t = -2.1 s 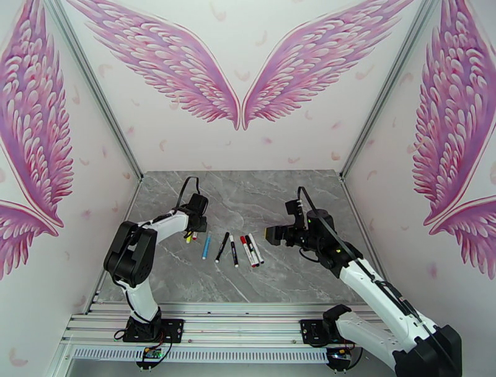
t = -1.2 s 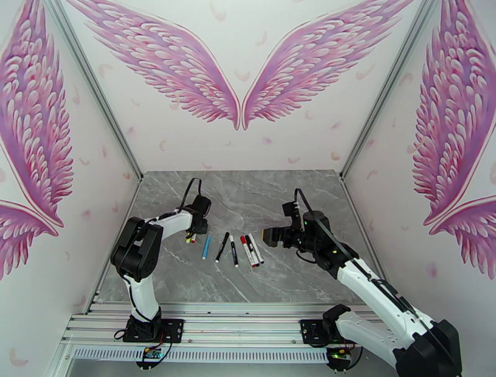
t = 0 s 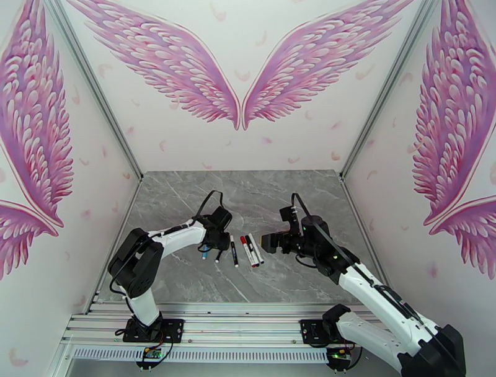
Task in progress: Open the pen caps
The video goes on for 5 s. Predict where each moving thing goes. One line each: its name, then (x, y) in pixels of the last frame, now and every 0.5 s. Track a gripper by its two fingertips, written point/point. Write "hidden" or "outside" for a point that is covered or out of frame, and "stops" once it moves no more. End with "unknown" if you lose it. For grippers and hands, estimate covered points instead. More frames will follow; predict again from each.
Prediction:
black pen with white tip: (222, 247) (222, 247) (222, 247) (217, 246) (212, 244) (207, 243) (216, 240) (225, 238) (234, 235) (243, 242) (244, 243)
blue pen: (206, 246) (206, 246) (206, 246) (207, 246) (209, 247) (211, 247) (217, 249) (223, 251) (229, 252) stops
black pen cap: hidden hidden hidden hidden hidden hidden hidden hidden (240, 223) (250, 229) (251, 230)
left gripper: (218, 245)/(228, 247) (218, 246)/(228, 247) (218, 247)/(228, 248) (214, 245)/(223, 247) (209, 244)/(216, 245) (205, 242)/(209, 244) (214, 239)/(218, 241) (224, 236)/(227, 238) (233, 233)/(236, 236) (242, 240)/(244, 243) (243, 240)/(245, 244)
right gripper: (261, 238)/(262, 245) (262, 238)/(262, 245) (262, 238)/(263, 245) (261, 239)/(262, 246) (260, 239)/(261, 246) (260, 240)/(260, 247) (258, 234)/(259, 241) (257, 229)/(257, 236) (255, 223)/(255, 230) (250, 219)/(250, 227) (250, 220)/(250, 229)

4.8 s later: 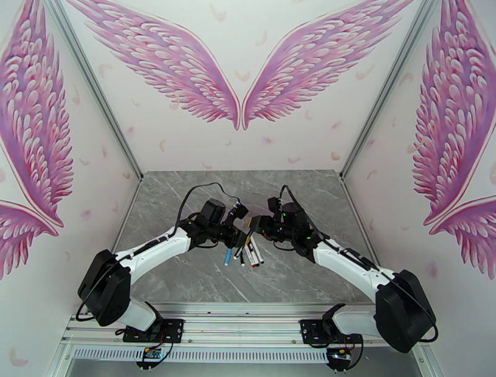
left gripper: (243, 240)/(245, 244) (243, 240)/(245, 244) (244, 241)/(245, 244) (245, 241)/(247, 244) (246, 240)/(248, 244) (248, 240)/(250, 243) (251, 239)/(253, 243) (253, 238)/(255, 242) (254, 238)/(255, 242) (251, 237)/(253, 241) (245, 236)/(247, 240)
right gripper: (250, 220)/(250, 228) (250, 221)/(250, 229) (250, 222)/(250, 230) (250, 221)/(250, 229) (250, 221)/(250, 227) (252, 220)/(252, 225) (255, 220)/(255, 225) (257, 219)/(257, 223) (256, 218)/(256, 221) (263, 220)/(263, 223) (275, 224)/(276, 228)

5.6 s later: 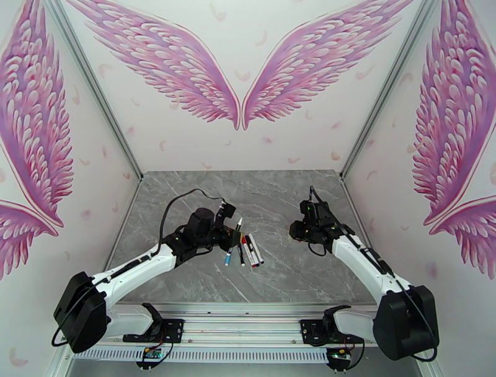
red pen cap: (299, 237) (299, 237) (299, 237) (299, 237) (298, 236) (295, 236) (290, 235) (286, 233) stops

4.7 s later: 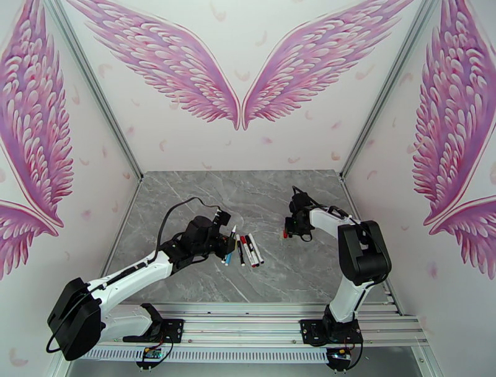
black pen with white tip: (229, 244) (229, 243) (222, 242) (211, 232) (206, 231) (203, 231) (202, 230) (199, 231) stops
left gripper: (233, 243)/(235, 246) (232, 243)/(234, 246) (225, 242)/(227, 244) (212, 233)/(216, 235) (208, 233)/(212, 234) (205, 233)/(210, 234) (203, 233)/(209, 233) (200, 232)/(210, 233) (209, 231)/(220, 232) (223, 240)/(234, 241) (236, 251)/(247, 252)
right gripper: (286, 230)/(293, 231) (285, 228)/(292, 230) (284, 223)/(288, 228) (271, 224)/(272, 231) (271, 225)/(272, 232) (271, 225)/(271, 232) (270, 226)/(271, 232) (268, 228)/(268, 235) (263, 232)/(264, 239) (264, 237)/(265, 244) (266, 242)/(267, 249)

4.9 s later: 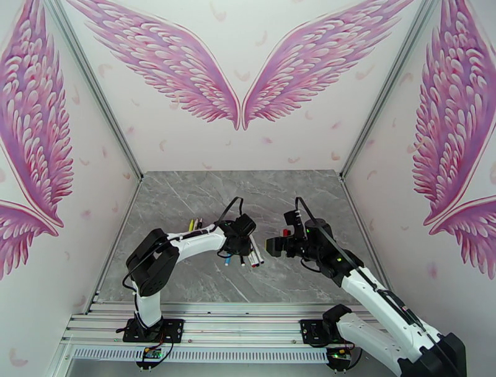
black marker with white ends: (240, 251) (240, 251) (240, 251) (238, 250) (235, 238) (234, 227) (238, 234) (241, 238) (244, 240) stops
left gripper: (236, 251)/(247, 252) (236, 251)/(247, 252) (236, 252)/(246, 253) (236, 252)/(242, 253) (233, 239)/(238, 240) (231, 228)/(236, 230) (234, 236)/(238, 238) (238, 242)/(241, 244) (242, 244)/(245, 246) stops
right gripper: (266, 241)/(267, 248) (267, 243)/(268, 250) (267, 244)/(268, 251) (267, 244)/(268, 251) (268, 240)/(269, 247) (265, 232)/(265, 239) (258, 227)/(258, 234) (251, 222)/(251, 230) (247, 219)/(247, 226) stops

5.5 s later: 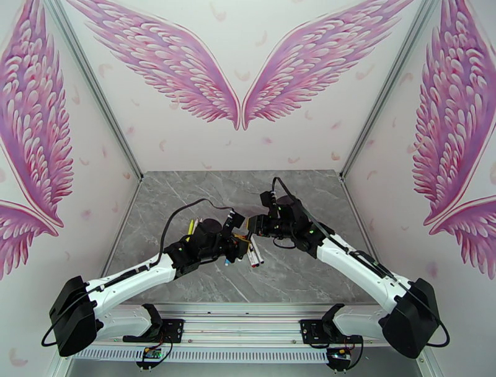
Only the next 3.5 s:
right gripper: (248, 222)/(248, 227) (246, 219)/(246, 223) (246, 221)/(246, 225) (248, 220)/(248, 224) (250, 218)/(250, 222) (250, 218)/(250, 222) (252, 216)/(252, 220) (261, 210)/(261, 213)

